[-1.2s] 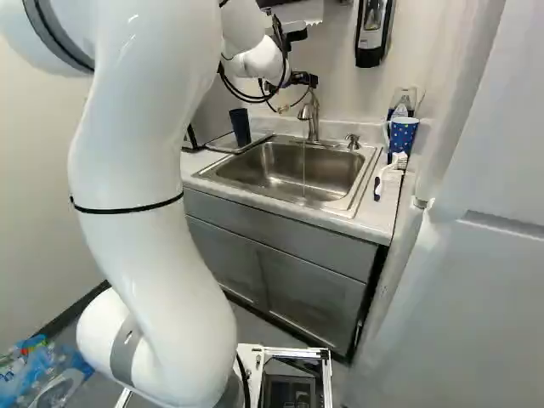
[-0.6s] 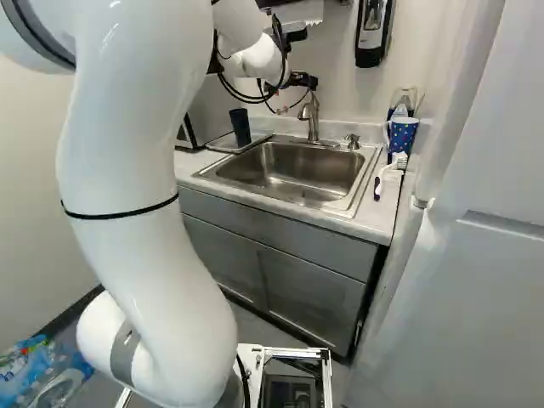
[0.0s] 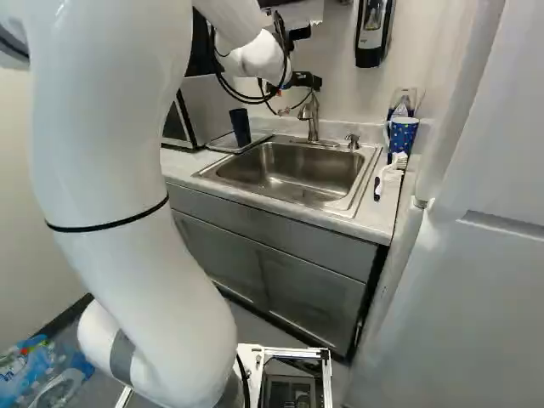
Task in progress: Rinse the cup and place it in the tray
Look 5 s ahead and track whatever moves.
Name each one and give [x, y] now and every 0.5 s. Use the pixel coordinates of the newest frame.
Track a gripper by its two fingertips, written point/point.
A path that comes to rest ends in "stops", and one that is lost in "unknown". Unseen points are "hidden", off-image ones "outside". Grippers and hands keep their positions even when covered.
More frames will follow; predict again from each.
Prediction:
black robot gripper: [279, 78]/[320, 85] [282, 85]/[327, 92] [277, 107]/[326, 113] [273, 122]/[324, 128] stops

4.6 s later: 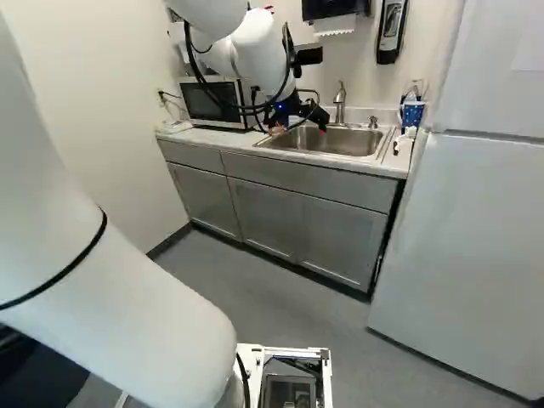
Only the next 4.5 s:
black robot gripper: [272, 125]/[323, 133] [272, 125]/[323, 133] [271, 127]/[322, 134] [271, 129]/[322, 135] [267, 132]/[317, 139] [262, 138]/[310, 146] [253, 149]/[300, 159] [242, 163]/[288, 173] [235, 173]/[282, 183] [228, 182]/[275, 193]

